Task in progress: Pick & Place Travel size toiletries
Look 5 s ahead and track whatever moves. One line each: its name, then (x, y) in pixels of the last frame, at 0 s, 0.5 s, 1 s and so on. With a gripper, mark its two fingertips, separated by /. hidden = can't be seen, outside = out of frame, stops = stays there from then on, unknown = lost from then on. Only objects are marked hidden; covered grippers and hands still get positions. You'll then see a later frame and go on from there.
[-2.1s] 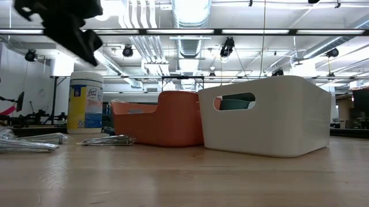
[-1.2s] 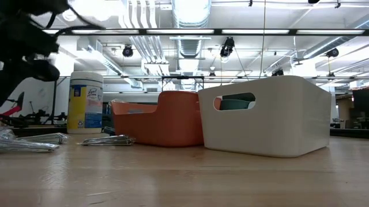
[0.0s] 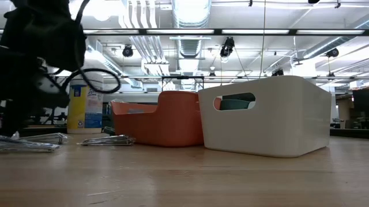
plastic-wrapped toothbrush: (5, 138) (15, 139) (24, 139) (33, 139) (41, 139) (54, 118) (73, 74) (95, 53) (115, 53) (123, 62) (135, 78)
wrapped metal nail clipper: (43, 139) (67, 139) (82, 139) stops
wrapped metal nail clipper: (14, 143) (44, 144) (65, 143) (75, 142) (85, 141) (92, 141) stops
black robot gripper: (0, 140)/(7, 138) (17, 140)/(32, 137) (28, 140)/(46, 137) (29, 142)/(42, 139) (30, 143)/(39, 141) (39, 124)/(45, 122) (62, 82)/(68, 79) (87, 61)/(92, 59) (112, 59)/(115, 56) (122, 66)/(125, 63) (133, 82)/(136, 80)

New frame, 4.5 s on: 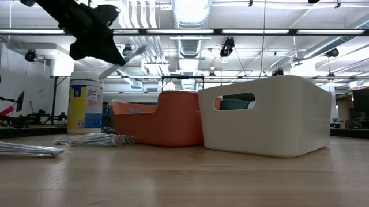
plastic-wrapped toothbrush: (123, 62) (135, 78) (144, 92) hidden hidden hidden hidden hidden hidden hidden hidden
black robot gripper: (122, 66)/(125, 63) (133, 82)/(136, 80) (141, 93)/(144, 91) (142, 80)/(146, 77) (142, 67)/(148, 63) (137, 50)/(141, 43) (123, 52)/(127, 49) (105, 69)/(110, 65) (75, 95)/(84, 92) (33, 128)/(55, 129) (9, 147)/(33, 142)

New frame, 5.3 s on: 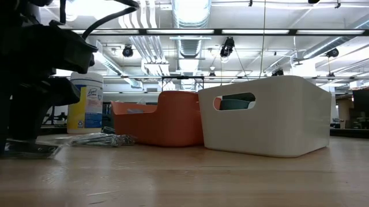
wrapped metal nail clipper: (24, 149) (30, 145) (30, 145) (53, 120) (114, 60) (158, 53) (188, 55) (157, 93) (145, 110) hidden hidden
black robot gripper: (0, 158)/(24, 151) (10, 156)/(21, 152) (10, 155)/(20, 152) (38, 129)/(48, 125) (103, 75)/(112, 72) (149, 66)/(156, 63) (182, 65)/(187, 61) (157, 97)/(160, 95) (149, 112)/(152, 108) (148, 92)/(153, 90) (128, 81)/(131, 78)

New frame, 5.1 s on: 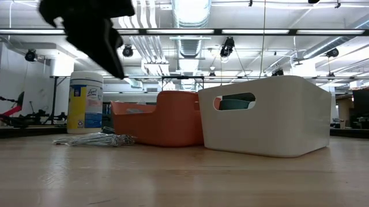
wrapped metal nail clipper: (82, 139) (82, 139) (82, 139) (82, 139) (82, 139) (82, 139) (77, 138) (71, 130) (91, 99) (112, 68) (133, 66)
black robot gripper: (122, 79)/(124, 77) (91, 97)/(101, 94) (88, 107)/(94, 105) (85, 119)/(90, 117) (81, 131)/(88, 127) (75, 141)/(89, 138) (79, 141)/(92, 138) (78, 133)/(88, 131) (98, 102)/(105, 99) (118, 71)/(123, 68) (140, 67)/(144, 65)

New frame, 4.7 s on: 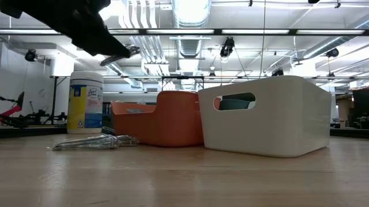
wrapped metal nail clipper: (120, 56) (141, 73) (156, 94) hidden hidden hidden hidden hidden hidden hidden hidden
black robot gripper: (126, 58)/(130, 55) (149, 74)/(153, 71) (162, 93)/(167, 90) (164, 99)/(169, 96) (162, 94)/(167, 91) (153, 88)/(159, 85) (137, 87)/(142, 83) (116, 101)/(120, 97) (100, 122)/(106, 119) (93, 136)/(103, 133) (90, 144)/(101, 141)

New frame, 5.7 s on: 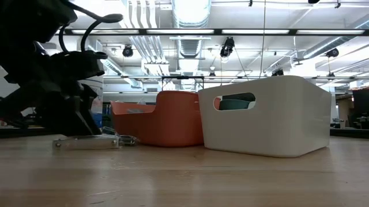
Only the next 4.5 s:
wrapped metal nail clipper: (112, 140) (113, 140) (113, 137) (114, 118) (122, 93) (137, 69) (146, 64) (152, 68) (153, 70) (155, 74)
black robot gripper: (94, 144)/(104, 141) (94, 144)/(104, 141) (92, 141)/(103, 137) (91, 123)/(99, 119) (101, 100)/(107, 96) (117, 78)/(122, 74) (130, 72)/(135, 68) (140, 75)/(144, 71) (141, 76)/(145, 72) (144, 79)/(148, 75)

